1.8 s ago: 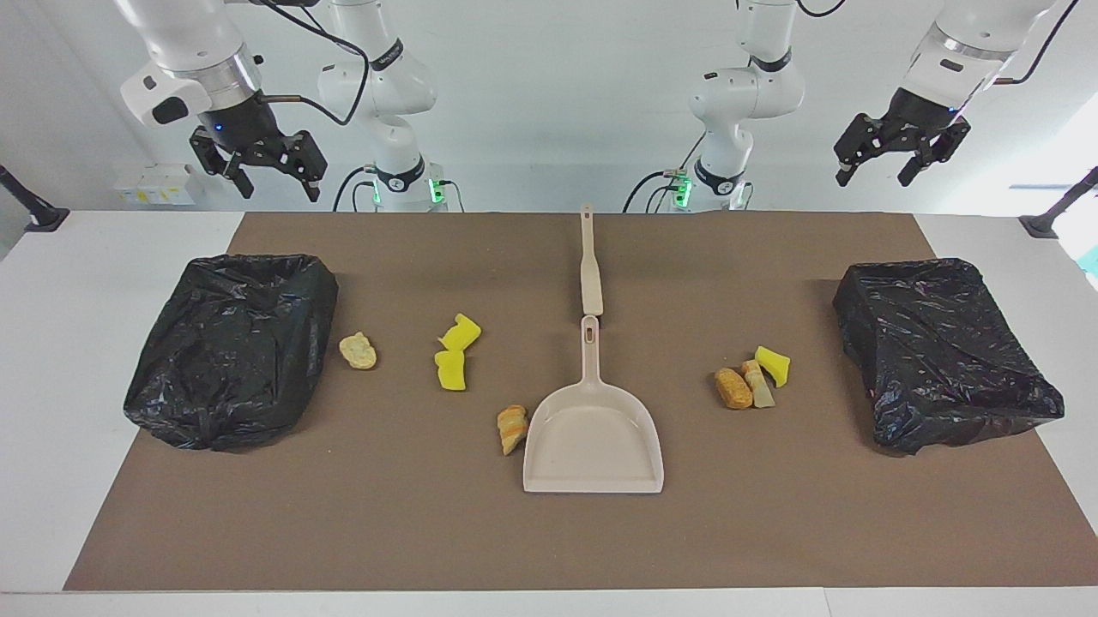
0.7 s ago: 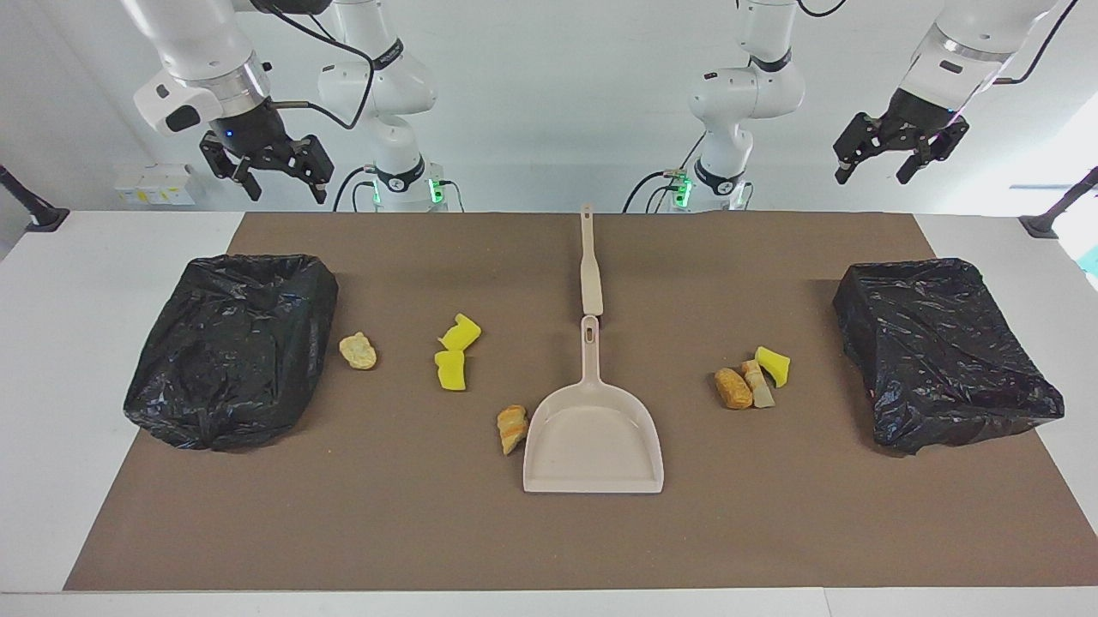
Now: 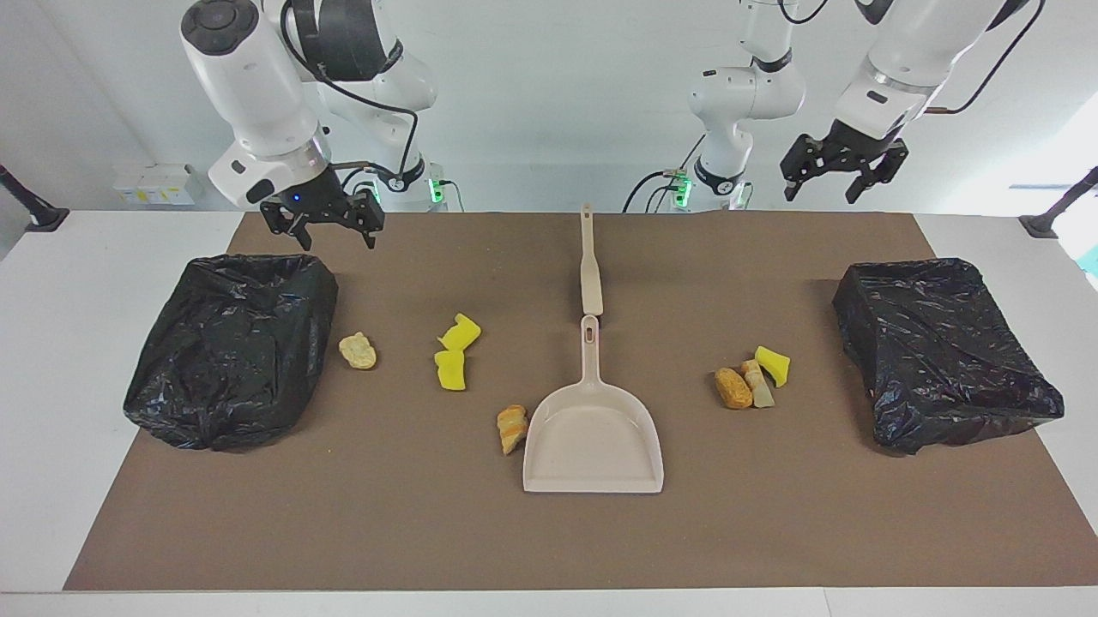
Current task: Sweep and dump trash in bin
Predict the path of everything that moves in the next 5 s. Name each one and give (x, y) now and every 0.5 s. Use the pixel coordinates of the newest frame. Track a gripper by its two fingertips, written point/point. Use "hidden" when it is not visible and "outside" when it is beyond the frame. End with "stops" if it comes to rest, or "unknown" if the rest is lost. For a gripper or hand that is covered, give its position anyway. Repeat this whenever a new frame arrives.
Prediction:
beige dustpan: (592, 430) (592, 430) (592, 430) (592, 430) (592, 430) (592, 430) (597, 431) (596, 433) (598, 415) (592, 387) (575, 373)
beige hand brush: (590, 271) (590, 271) (590, 271) (590, 271) (590, 271) (600, 271) (626, 270) (667, 274) (756, 289) (822, 313) (819, 331)
robot's left gripper: (791, 197)/(848, 199) (676, 227)/(728, 228) (611, 233)/(657, 236) (576, 242)/(617, 246) (573, 242)/(604, 245) (591, 246)/(602, 247) (616, 237)/(627, 238) (657, 237)/(669, 237) (731, 247)/(743, 245) (805, 281)/(817, 277) (788, 301)/(800, 297)
robot's right gripper: (311, 247)/(370, 246) (360, 300)/(416, 296) (401, 322)/(455, 318) (455, 320)/(505, 318) (515, 332)/(564, 329) (561, 352)/(607, 349) (581, 354)/(605, 352) (579, 355)/(596, 354) (553, 345)/(569, 338) (525, 330)/(537, 319) (496, 339)/(503, 325)

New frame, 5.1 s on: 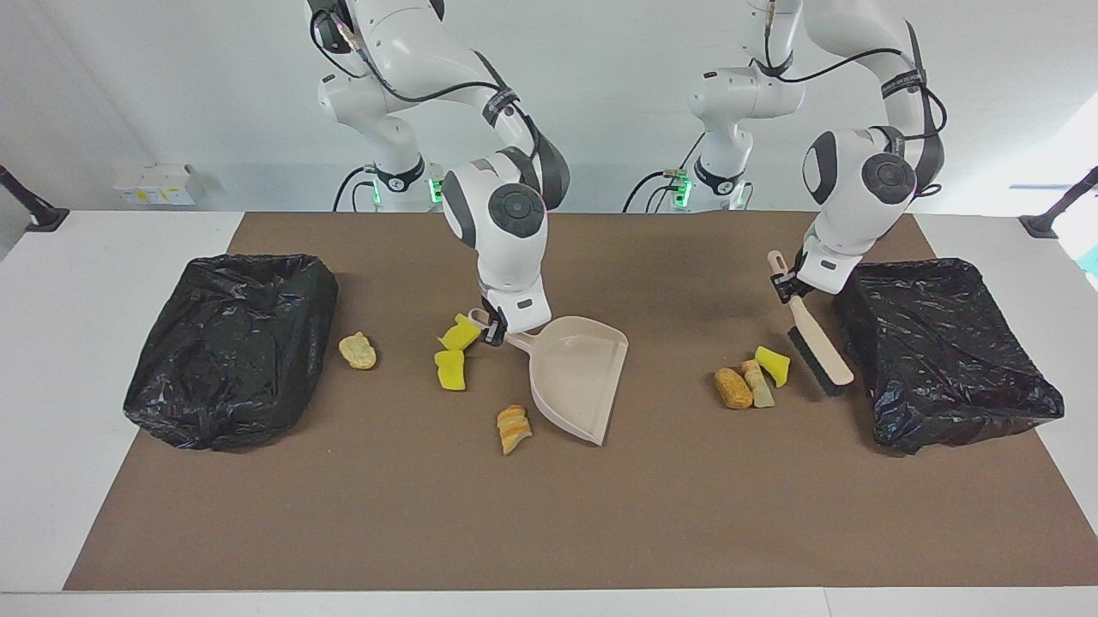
beige dustpan: (570, 370) (581, 365) (580, 358) (570, 349) (566, 346) (566, 346) (566, 346) (566, 346) (563, 345) (556, 348) (545, 345)
beige hand brush: (813, 334) (771, 344) (714, 346) (664, 325) (698, 349) (709, 396) (666, 378) (622, 334) (634, 321) (655, 319) (681, 311)
brown bread roll: (733, 389) (722, 391) (684, 413) (661, 418) (654, 420) (654, 420) (632, 400) (593, 370) (592, 373) (583, 374) (575, 370)
long pastry slice: (757, 384) (746, 387) (695, 400) (652, 394) (638, 392) (638, 392) (615, 369) (577, 343) (573, 341) (564, 343) (556, 340)
yellow-green sponge wedge: (774, 365) (750, 367) (691, 373) (638, 359) (629, 358) (633, 360) (629, 353) (603, 328) (589, 329) (582, 331) (573, 323)
robot's left gripper: (784, 301)/(796, 297) (748, 310)/(760, 308) (698, 313)/(711, 313) (646, 292)/(658, 294) (694, 297)/(708, 299) (720, 365)/(734, 369) (669, 343)/(682, 346) (624, 294)/(636, 297) (623, 281)/(635, 283) (642, 275)/(654, 276) (673, 274)/(686, 274)
robot's right gripper: (497, 341)/(504, 327) (508, 343)/(513, 330) (507, 336)/(512, 322) (495, 335)/(498, 320) (494, 334)/(498, 320) (494, 334)/(498, 320) (494, 334)/(497, 320) (493, 334)/(496, 319) (492, 334)/(495, 320) (482, 332)/(486, 318) (468, 337)/(471, 322)

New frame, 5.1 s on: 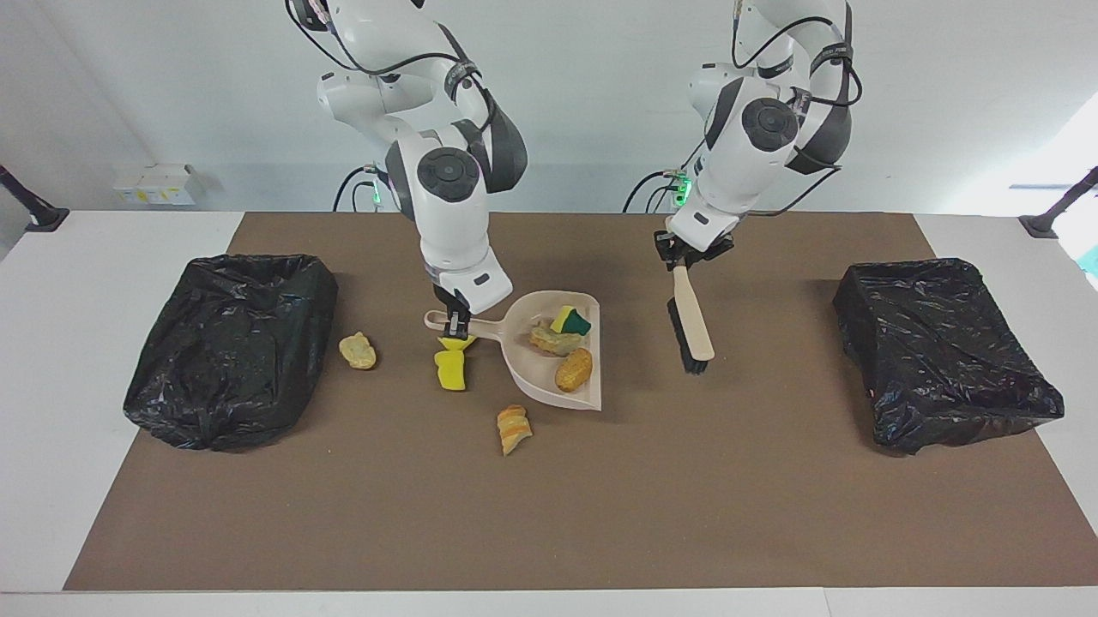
beige dustpan: (542, 344) (469, 329) (373, 309) (262, 297) (221, 288) (202, 290) (178, 287) (169, 275) (180, 273) (239, 300) (287, 337)
beige hand brush: (688, 308) (632, 290) (604, 285) (597, 284) stops
brown bread roll: (573, 368) (502, 353) (398, 336) (281, 323) (240, 314) (224, 317) (205, 319) (245, 340) (263, 350) (264, 351) hidden
long pastry slice: (554, 339) (483, 322) (386, 302) (276, 287) (235, 278) (219, 279) (221, 285) (256, 275) (265, 274) hidden (264, 274)
yellow-green sponge wedge: (571, 320) (500, 304) (410, 287) (300, 275) (261, 268) (246, 271) (254, 303) (266, 299) (268, 297) hidden hidden
robot's left gripper: (670, 268)/(683, 268) (619, 252)/(632, 252) (591, 252)/(603, 252) (584, 253)/(595, 253) (581, 258)/(593, 257) (575, 263)/(616, 260) (586, 272)/(628, 267) (658, 280)/(703, 275) (747, 286)/(794, 281) (811, 274)/(861, 271) (835, 235)/(890, 232)
robot's right gripper: (460, 338)/(463, 322) (379, 326)/(382, 309) (275, 290)/(284, 274) (158, 269)/(170, 253) (114, 256)/(127, 241) (93, 253)/(106, 237) (70, 247)/(82, 232) (64, 220)/(76, 205) (65, 209)/(78, 194) (148, 237)/(166, 226) (232, 257)/(252, 251)

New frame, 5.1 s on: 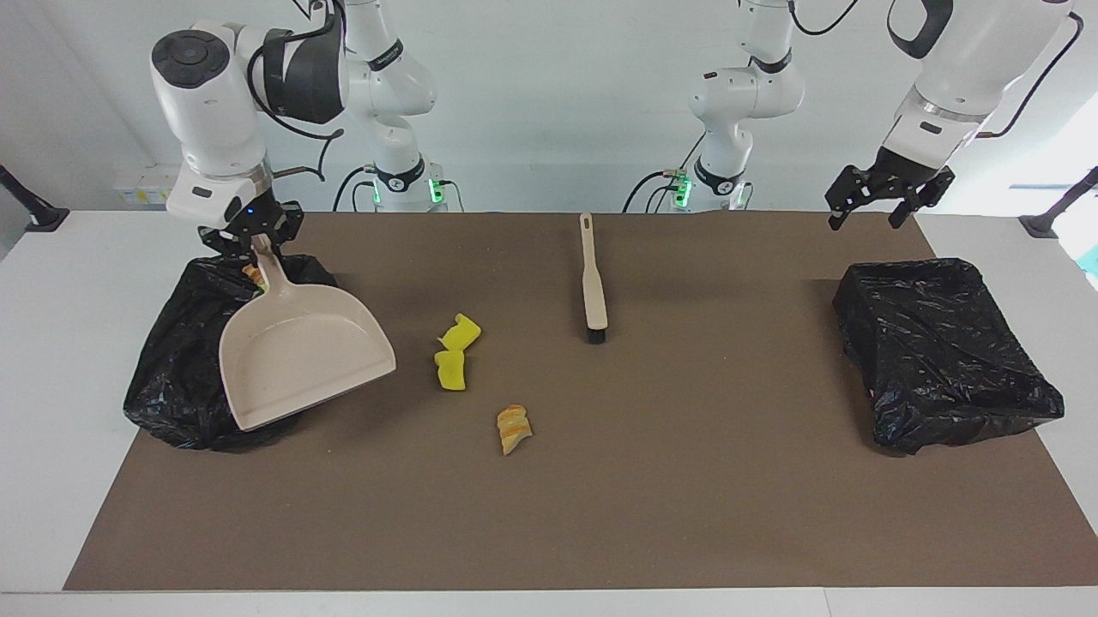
beige dustpan: (299, 346) (406, 389) (514, 401) (585, 421) (604, 437) stops
beige hand brush: (594, 286) (594, 286) (594, 286) hidden hidden hidden hidden (594, 286) (594, 286) (580, 282) (551, 278)
robot's right gripper: (258, 264)/(278, 258) (390, 299)/(409, 296) (504, 316)/(521, 315) (573, 338)/(591, 337) (591, 357)/(608, 356) (590, 364)/(615, 363) (575, 330)/(624, 328) (580, 268)/(623, 269) (570, 249)/(601, 252) (582, 246)/(594, 247) (557, 230)/(569, 231)

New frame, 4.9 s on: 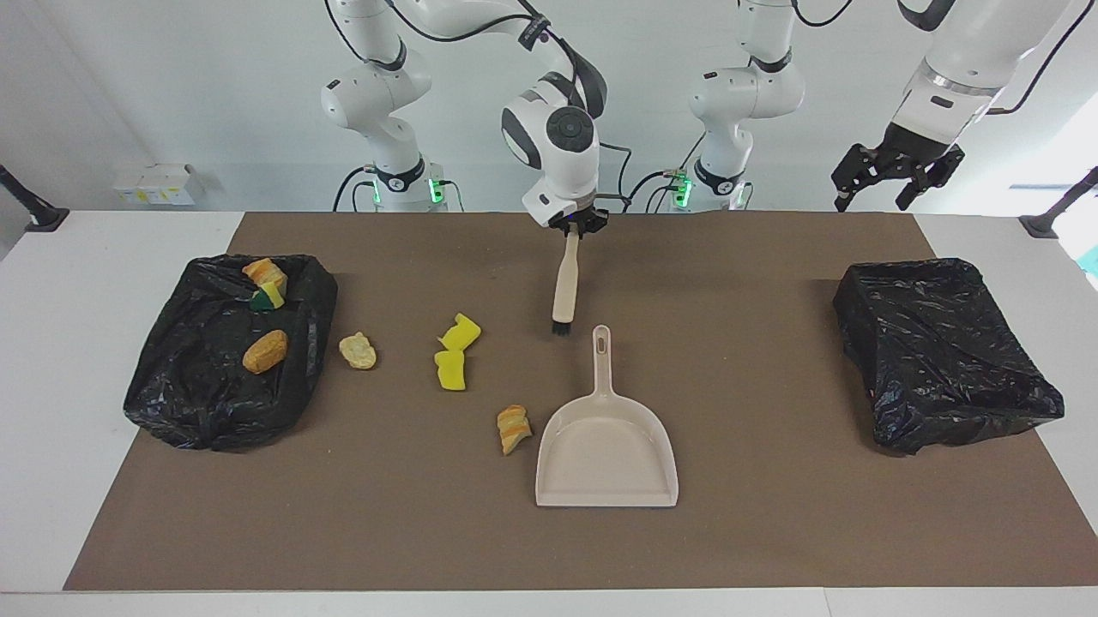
beige dustpan: (606, 444) (606, 444) (606, 444) (606, 444) (606, 444) (606, 444) (604, 444) (606, 444) (645, 437) (677, 402) (662, 365)
beige hand brush: (566, 278) (488, 279) (388, 311) (331, 325) (374, 326) (424, 323) (436, 321) (426, 338) (478, 380) (513, 406) (526, 370)
pale bread piece: (357, 351) (357, 351) (357, 351) (340, 351) (384, 354) (443, 354) (470, 351) (468, 350) (468, 350) hidden (468, 350)
notched yellow sponge piece: (460, 333) (460, 333) (460, 333) (460, 333) (462, 333) (469, 333) (484, 327) (484, 327) (484, 327) hidden hidden
yellow sponge piece: (451, 368) (451, 368) (451, 368) (451, 368) (455, 370) (467, 375) (484, 379) stops
striped croissant piece: (513, 427) (513, 427) (513, 427) (513, 427) (513, 427) (513, 427) (513, 427) (513, 427) (513, 427) (514, 425) (523, 405)
robot's left gripper: (843, 207)/(900, 205) (830, 209)/(888, 208) (746, 261)/(805, 266) (652, 329)/(707, 335) (612, 352)/(663, 356) (579, 356)/(627, 361) (579, 359)/(617, 363) (595, 362)/(612, 364) (668, 354)/(684, 361) (736, 332)/(750, 344) (731, 311)/(741, 325)
robot's right gripper: (567, 234)/(579, 235) (498, 229)/(510, 233) (398, 257)/(411, 261) (341, 278)/(354, 280) (377, 279)/(390, 280) (432, 277)/(445, 276) (420, 269)/(433, 268) (410, 286)/(424, 283) (453, 326)/(467, 322) (484, 358)/(498, 354) (512, 314)/(525, 311)

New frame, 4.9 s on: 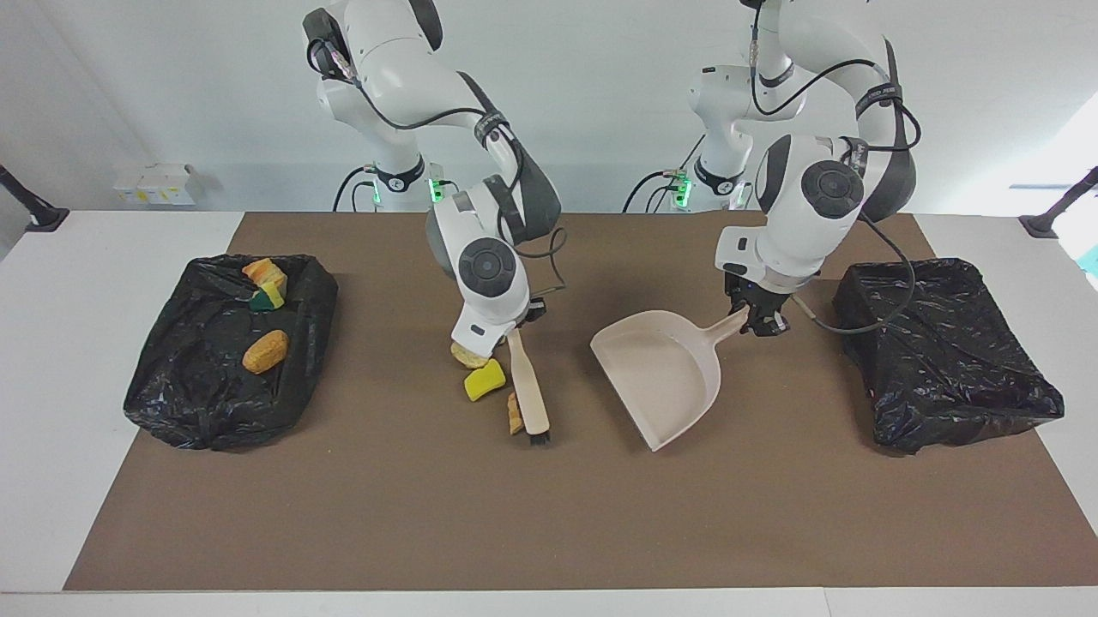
beige dustpan: (667, 368) (639, 350) (637, 354) (637, 358) (641, 359) (627, 354) (623, 353) (623, 353) (629, 364) (652, 380) (697, 394)
beige hand brush: (527, 382) (525, 318) (484, 318) (442, 319) (450, 325) (496, 330) (544, 324) (587, 306) (565, 296) (542, 273) (561, 254)
pale bread piece: (468, 350) (468, 350) (463, 350) (458, 350) (463, 353) (511, 357) (565, 350) (605, 340) (606, 355) (629, 381) (674, 398)
notched yellow sponge piece: hidden (484, 327) (484, 327) (484, 327) (488, 328) (531, 329) (584, 326) (627, 329) (630, 335) (642, 351) (679, 363)
yellow sponge piece: (484, 379) (484, 379) (484, 379) (484, 379) (486, 380) (519, 386) (565, 384) (603, 374) (604, 386) (638, 412) (693, 430)
striped croissant piece: (520, 411) (538, 376) (539, 375) (539, 374) (539, 374) (552, 371) (588, 364) (627, 360) (634, 368) (660, 383) (709, 394)
robot's left gripper: (735, 317)/(746, 331) (708, 306)/(717, 320) (703, 312)/(711, 325) (705, 316)/(714, 329) (710, 318)/(718, 331) (696, 316)/(703, 329) (692, 316)/(699, 329) (691, 315)/(699, 328) (690, 314)/(699, 326) (689, 316)/(702, 325) (749, 312)/(766, 320)
robot's right gripper: (503, 328)/(516, 324) (511, 259)/(524, 258) (465, 251)/(478, 252) (449, 270)/(461, 272) (456, 278)/(468, 279) (492, 288)/(505, 288) (538, 278)/(550, 277) (582, 261)/(594, 259) (559, 248)/(572, 246) (525, 226)/(538, 224) (553, 211)/(565, 210)

